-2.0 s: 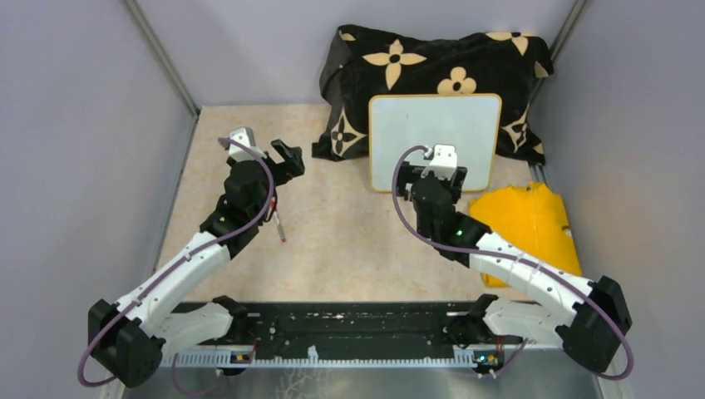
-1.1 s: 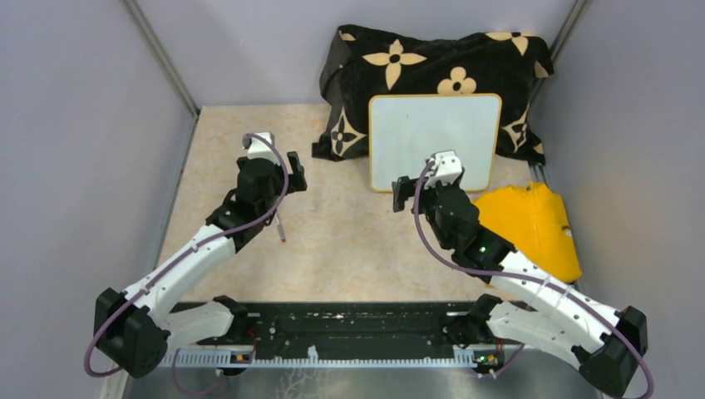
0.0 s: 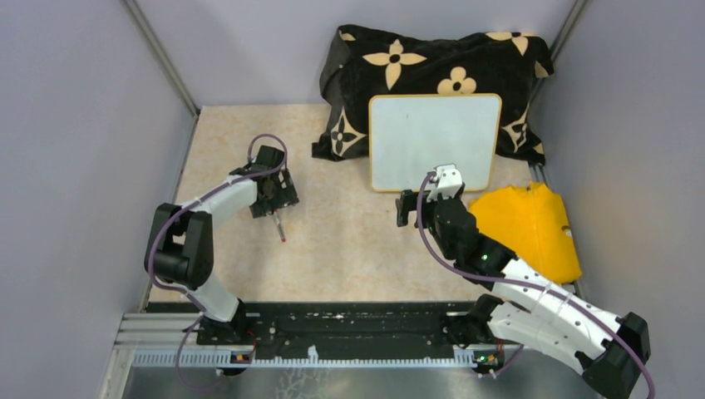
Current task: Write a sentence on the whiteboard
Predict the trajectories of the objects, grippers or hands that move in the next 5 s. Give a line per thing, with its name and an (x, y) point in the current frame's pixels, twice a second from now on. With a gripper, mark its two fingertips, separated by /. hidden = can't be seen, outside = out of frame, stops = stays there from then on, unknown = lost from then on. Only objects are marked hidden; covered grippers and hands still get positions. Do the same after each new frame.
white marker pen: (279, 223) (279, 223) (279, 223) (280, 222) (284, 220) (289, 217) (301, 204) (311, 189) stops
red marker cap: (274, 205) hidden hidden hidden hidden (289, 201) (298, 185) (309, 167) stops
robot's left gripper: (266, 213)/(292, 204) (270, 217)/(288, 210) (270, 216)/(282, 211) (273, 213)/(280, 211) (277, 212)/(277, 212) (283, 211)/(283, 211) (297, 195)/(297, 195) (312, 173)/(312, 173) (310, 179)/(310, 179) stops
robot's right gripper: (397, 199)/(432, 193) (399, 201)/(433, 196) (400, 201)/(435, 195) (401, 202)/(435, 196) (401, 203)/(436, 198) (402, 203)/(436, 198) (405, 202)/(440, 197) (403, 198)/(437, 196) (400, 203)/(426, 203) (401, 196)/(417, 196) (403, 197)/(413, 197)

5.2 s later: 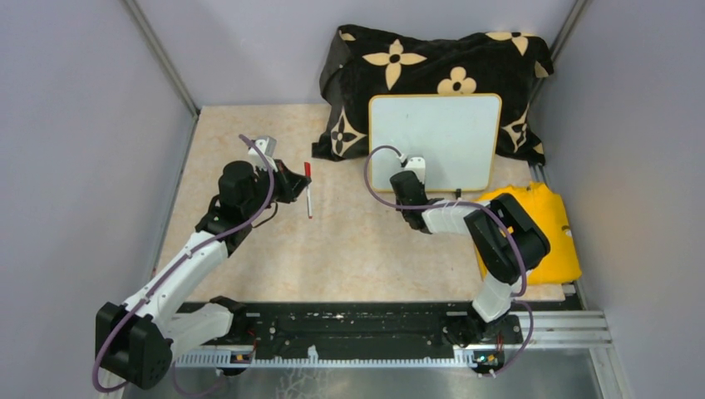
white marker pen: (308, 193) (308, 192) (308, 191) (304, 189) (296, 185) (291, 182) (289, 181) (287, 181) (299, 185) (317, 194) (322, 200)
red marker cap: (307, 171) (307, 170) (305, 169) (301, 167) (292, 163) (285, 160) (282, 159) (281, 159) (293, 163) (313, 171) (318, 176)
yellow-framed whiteboard: (433, 143) (433, 143) (425, 153) (412, 168) (398, 181) (390, 182) (375, 180) (368, 179) stops
robot's left gripper: (309, 178)/(309, 178) (309, 178)/(309, 178) (308, 177)/(308, 177) (303, 175)/(303, 175) (295, 171)/(295, 171) (287, 167)/(287, 167) (286, 167)/(286, 167) (285, 167)/(285, 167) (291, 168)/(291, 168) (316, 180)/(316, 180) (321, 188)/(321, 188)
robot's right gripper: (404, 198)/(412, 198) (404, 197)/(408, 196) (394, 210)/(398, 210) (382, 225)/(386, 225) (367, 238)/(371, 238) (360, 237)/(363, 237) (344, 236)/(348, 235) (329, 246)/(349, 242) (356, 232)/(377, 224) (336, 216)/(350, 202) (323, 215)/(330, 201)

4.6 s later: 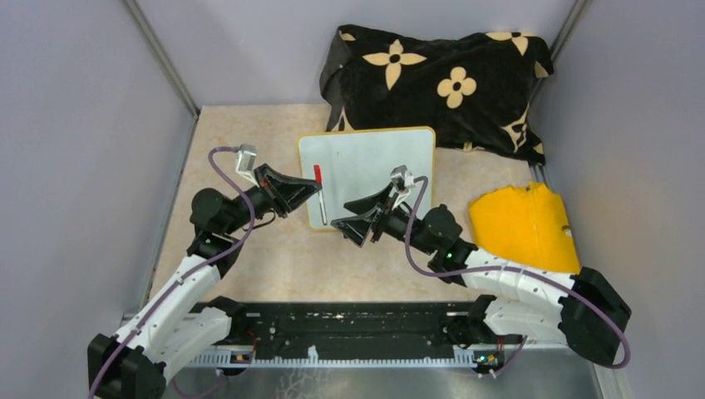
white marker pen: (322, 197) (322, 201) (322, 204) (325, 212) (328, 218) (328, 222) (329, 221) (329, 221) (328, 222) (329, 224) (334, 229)
red marker cap: (317, 174) (318, 177) (319, 180) (319, 188) (319, 195) (317, 197) (317, 197) (317, 196) (315, 196) (315, 198) (318, 203)
robot's left gripper: (320, 184)/(320, 184) (321, 189)/(321, 189) (322, 191)/(322, 191) (318, 186)/(321, 199) (324, 192)/(325, 202) (328, 197)/(328, 202) (329, 197)/(329, 203) (329, 199)/(329, 201) (327, 199)/(327, 201) (326, 199)/(326, 201) (328, 205)/(328, 206)
robot's right gripper: (332, 219)/(344, 203) (320, 212)/(326, 200) (316, 202)/(316, 199) (318, 211)/(318, 210) (323, 216)/(323, 214) (322, 221)/(322, 219) (321, 220)/(322, 219) (323, 219)/(324, 216) (315, 213)/(319, 204) (316, 214)/(316, 213) (325, 220)/(325, 219)

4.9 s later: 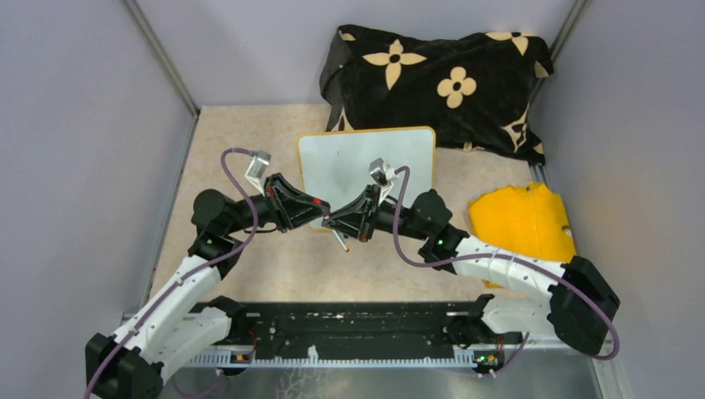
white marker pen: (333, 228) (340, 235) (347, 241) (378, 227) (393, 223) (396, 224) (397, 224) (398, 224) (399, 224) (391, 224) (377, 221)
red marker cap: (318, 204) (314, 198) (310, 191) hidden hidden (282, 226) (286, 228) stops
robot's left gripper: (327, 203)/(328, 205) (328, 205)/(328, 207) (320, 191)/(321, 193) (291, 181)/(294, 181) (276, 221)/(279, 220) (282, 220)/(285, 219) (284, 226)/(287, 225) (285, 230)/(291, 228) (283, 230)/(294, 226) (263, 200)/(287, 195) (253, 189)/(281, 191)
robot's right gripper: (323, 219)/(324, 218) (327, 219)/(328, 218) (336, 233)/(336, 232) (374, 209)/(376, 208) (386, 213)/(388, 213) (390, 212)/(392, 211) (391, 212)/(393, 211) (393, 212)/(394, 211) (393, 212)/(395, 211) (388, 211)/(389, 210) (371, 209)/(372, 208)

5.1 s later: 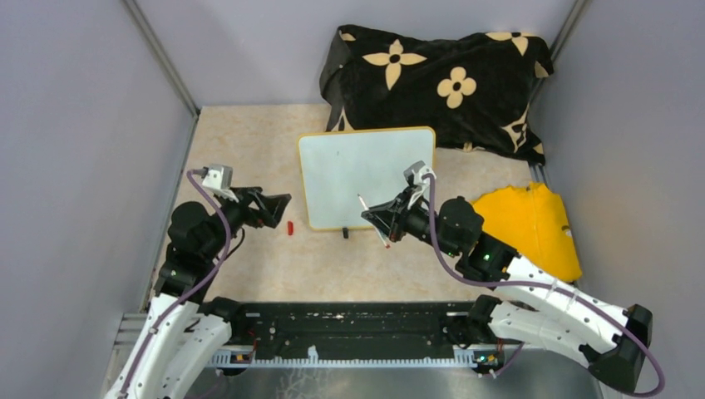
white marker pen: (373, 220) (360, 210) (361, 222) (355, 227) (351, 230) (349, 230) (349, 229) (349, 229) (349, 223) (345, 197) (338, 180)
robot's left gripper: (262, 188)/(288, 194) (297, 199)/(318, 211) (316, 191)/(329, 207) (329, 189)/(333, 206) (334, 194)/(334, 210) (336, 202)/(335, 211) (336, 206)/(335, 212) (335, 210)/(335, 210) (331, 205)/(331, 205) (320, 179)/(320, 179) (309, 167)/(309, 167)
robot's right gripper: (364, 211)/(365, 209) (348, 198)/(349, 197) (351, 216)/(352, 214) (342, 218)/(343, 217) (336, 220)/(336, 219) (334, 220)/(335, 218) (333, 219)/(334, 218) (333, 218)/(334, 217) (330, 225)/(337, 208) (341, 188)/(352, 175) (335, 179)/(344, 171)

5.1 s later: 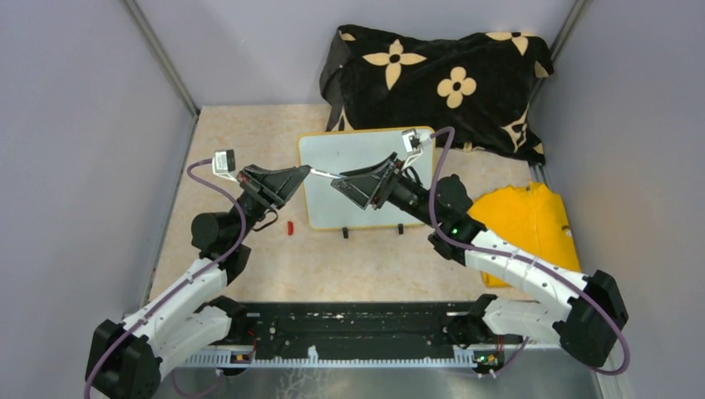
white marker pen: (336, 176) (334, 176) (333, 175) (332, 174) (332, 174) (332, 174) (332, 175) (333, 175) (341, 174) (374, 176) (398, 177)
robot's left gripper: (308, 166)/(308, 166) (307, 165)/(307, 165) (305, 165)/(305, 165) (304, 164)/(304, 164) (304, 165)/(304, 165) (305, 165)/(305, 165) (306, 165)/(306, 165) (306, 165)/(306, 165) (307, 175)/(303, 172) (283, 163)/(306, 168) (289, 168)/(316, 176)
robot's right gripper: (333, 179)/(339, 173) (328, 172)/(332, 168) (325, 170)/(328, 168) (324, 168)/(325, 167) (323, 168)/(325, 167) (323, 168)/(326, 167) (324, 168)/(325, 167) (323, 169)/(324, 168) (332, 172)/(333, 172) (377, 168)/(380, 167) (387, 175)/(390, 174)

